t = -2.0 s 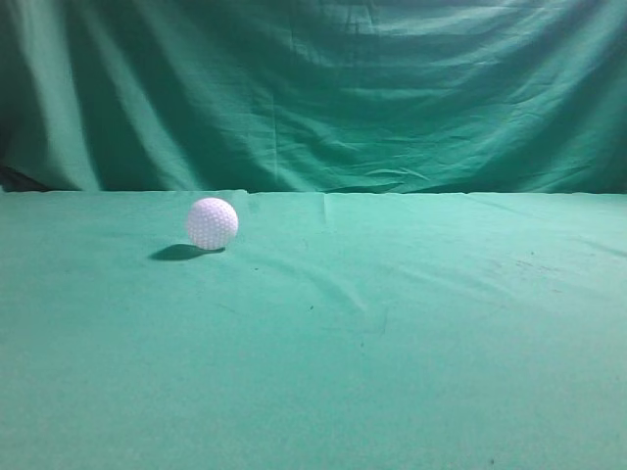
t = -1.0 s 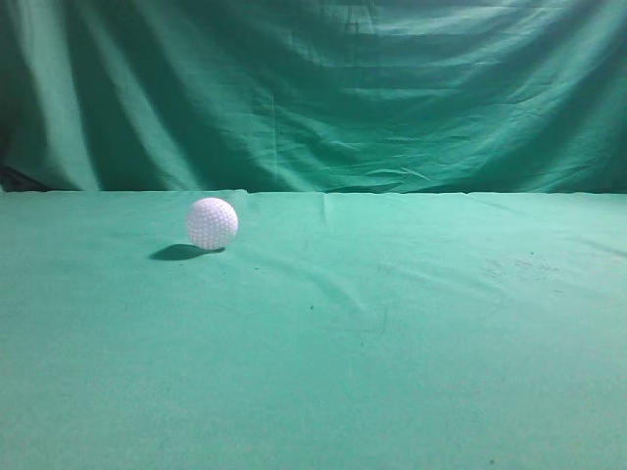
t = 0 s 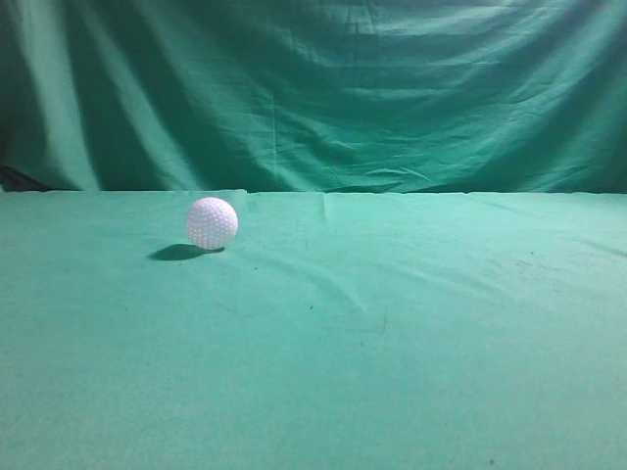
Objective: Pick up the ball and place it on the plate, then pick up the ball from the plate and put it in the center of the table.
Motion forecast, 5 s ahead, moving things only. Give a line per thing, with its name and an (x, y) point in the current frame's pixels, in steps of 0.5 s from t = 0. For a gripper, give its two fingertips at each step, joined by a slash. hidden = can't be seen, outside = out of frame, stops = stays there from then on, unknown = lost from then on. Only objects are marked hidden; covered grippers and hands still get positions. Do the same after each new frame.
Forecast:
white dimpled ball: (212, 223) (212, 223) (212, 223) (212, 223) (212, 223) (212, 223) (212, 223) (210, 223) (207, 223) (133, 112) (23, 3)
left gripper: outside outside outside (135, 119)/(157, 124) (170, 180)/(235, 174) (176, 210)/(242, 211) (178, 227)/(245, 231) (182, 230)/(241, 234) (188, 232)/(232, 235) (115, 121)/(158, 119) (8, 6)/(43, 4)

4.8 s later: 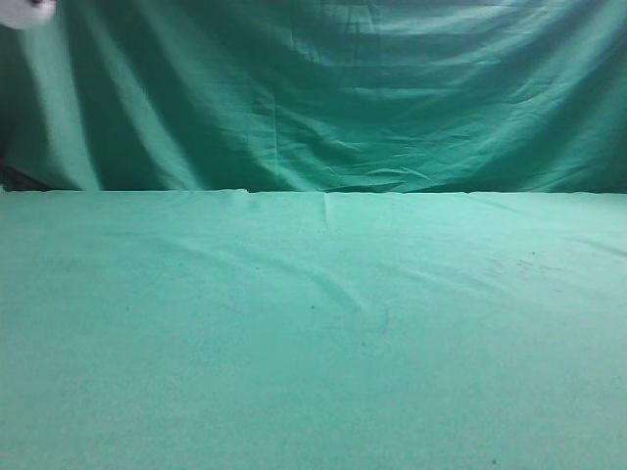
white dimpled ball: (23, 3) hidden hidden hidden hidden (0, 252) (66, 269) (266, 285) (438, 295) (533, 294) (620, 294)
left gripper: (8, 6)/(43, 4) outside outside outside outside (29, 0)/(44, 8) outside outside outside outside outside

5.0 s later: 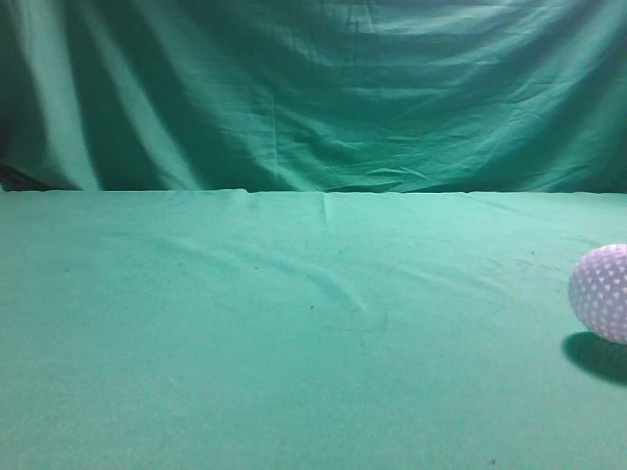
white dimpled ball: (620, 294) (620, 291) (620, 291) (620, 291) (620, 291) (620, 291) (620, 291) (471, 101) (322, 87) (239, 183) (221, 214)
right gripper: outside outside outside outside (587, 297)/(625, 276) (588, 315)/(624, 294) (589, 333)/(623, 311) (433, 127)/(485, 127) (286, 104)/(342, 111) (206, 203)/(260, 203) (188, 205)/(250, 202)

